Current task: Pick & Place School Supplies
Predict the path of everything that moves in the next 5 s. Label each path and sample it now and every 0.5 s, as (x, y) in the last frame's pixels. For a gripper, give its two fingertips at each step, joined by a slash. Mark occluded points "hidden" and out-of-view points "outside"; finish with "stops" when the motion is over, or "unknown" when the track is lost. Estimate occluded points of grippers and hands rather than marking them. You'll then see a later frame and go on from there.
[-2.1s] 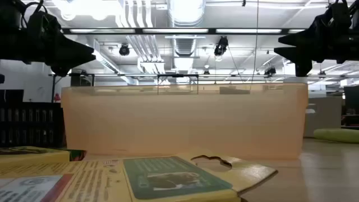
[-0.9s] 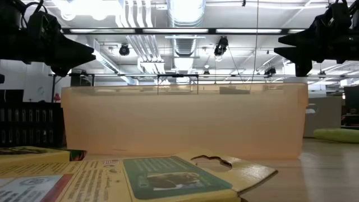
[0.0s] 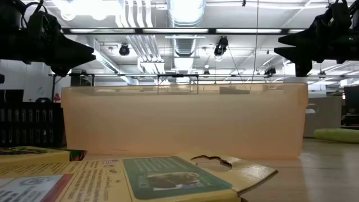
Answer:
robot's left gripper: (94, 61)/(93, 56) (94, 61)/(93, 56) (94, 60)/(92, 54) (93, 37)/(92, 32) (106, 25)/(105, 17) (92, 26)/(83, 14) (44, 11)/outside (76, 39)/(74, 28) (89, 63)/(95, 57) (93, 91)/(103, 89) (98, 113)/(107, 115)

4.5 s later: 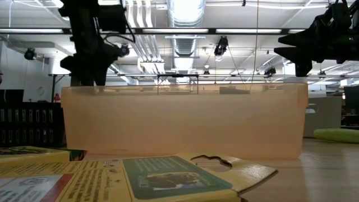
green-handled scissors: hidden hidden hidden hidden hidden hidden (158, 65) (170, 47) (182, 29) (188, 20) (187, 24)
robot's left gripper: (93, 91)/(103, 89) (98, 113)/(107, 115) (97, 124)/(107, 126) (98, 130)/(106, 131) (101, 131)/(103, 131) (113, 122)/(115, 122) (162, 64)/(164, 62) (190, 17)/(190, 14) (191, 11)/(192, 8) (190, 15)/(191, 13) (189, 19)/(190, 16)
robot's right gripper: (277, 42)/(273, 50) (277, 42)/(273, 50) (277, 42)/(273, 50) (277, 42)/(273, 50) (277, 42)/(273, 50) (277, 42)/(273, 50) (277, 42)/(273, 50) (277, 42)/(273, 50) (277, 42)/(273, 50) (276, 31)/(274, 41) (275, 16)/(271, 26)

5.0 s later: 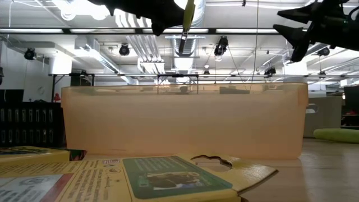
green-handled scissors: (187, 24) (184, 29) (181, 33) (181, 34) (181, 34) (181, 35) (182, 37) (181, 36) (184, 37) (205, 46) (229, 56)
robot's left gripper: (189, 19)/(190, 16) (187, 22)/(188, 20) (184, 28)/(184, 26) (183, 28)/(184, 27) (183, 29)/(184, 27) (184, 28)/(184, 27) (182, 31)/(185, 26) (180, 26)/(183, 24) (177, 25)/(180, 22) (172, 28)/(175, 25) (162, 37)/(165, 36)
robot's right gripper: (275, 16)/(271, 26) outside outside/(193, 5) (181, 9)/(182, 15) (181, 13)/(181, 14) (181, 13)/(181, 14) (181, 14)/(182, 15) (182, 12)/(182, 13) (183, 13)/(183, 14) (185, 21)/(185, 22) (224, 34)/(224, 35)

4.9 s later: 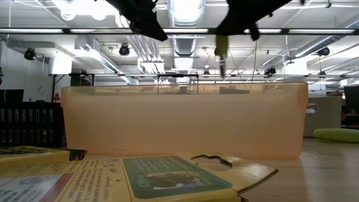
green-handled scissors: (222, 53) (255, 70) (288, 86) (315, 101) (321, 105) (325, 110) hidden hidden hidden hidden hidden
gray plastic basket: (309, 117) (312, 117) (315, 117) (318, 117) (322, 117) stops
robot's right gripper: (214, 35)/(215, 35) (255, 42)/(256, 42) (280, 76)/(282, 77) (289, 100)/(291, 100) (301, 114)/(303, 114) (297, 114)/(305, 114) (273, 99)/(281, 100) (252, 57)/(256, 62) (285, 51)/(287, 56) (337, 107)/(336, 108) outside

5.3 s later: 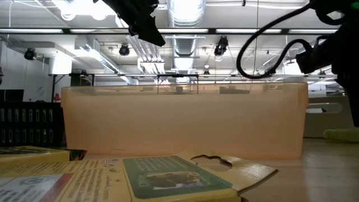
green-handled hole punch: (349, 136) (349, 136) (351, 136) (351, 135) (351, 134) (349, 131) (347, 127) (339, 113) (305, 72) (289, 70) hidden
gray plastic basket: (323, 117) (323, 117) (324, 113) (322, 115) (320, 117) (315, 117) (309, 117) (305, 117) stops
robot's right gripper: outside (358, 136)/outside (353, 130)/(356, 131) (349, 119)/(351, 120) (356, 129)/(357, 129) (358, 137)/(358, 138) (357, 141)/(357, 141) (329, 116)/(329, 116) (270, 60)/(271, 60) (275, 68)/(276, 68) (271, 91)/(272, 91)

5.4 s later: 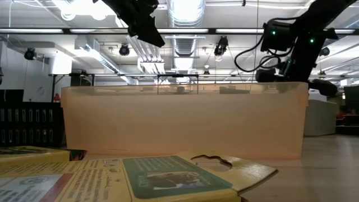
robot's left gripper: (160, 43)/(162, 42) (160, 43)/(162, 42) (160, 43)/(162, 42) (160, 43)/(162, 42) (158, 45)/(160, 44) (154, 50)/(154, 50) (158, 43)/(157, 43) (145, 21)/(142, 17) (136, 39)/(133, 35) (121, 53)/(117, 48) (108, 45)/(103, 34)
robot's right gripper: (280, 110)/(281, 110) (284, 116)/(288, 117) (276, 111)/(286, 113) (237, 56)/(241, 62) (221, 47)/(223, 53) (204, 53)/(206, 59) (184, 70)/(187, 73) (172, 77)/(174, 79) (169, 72)/(171, 74) stops

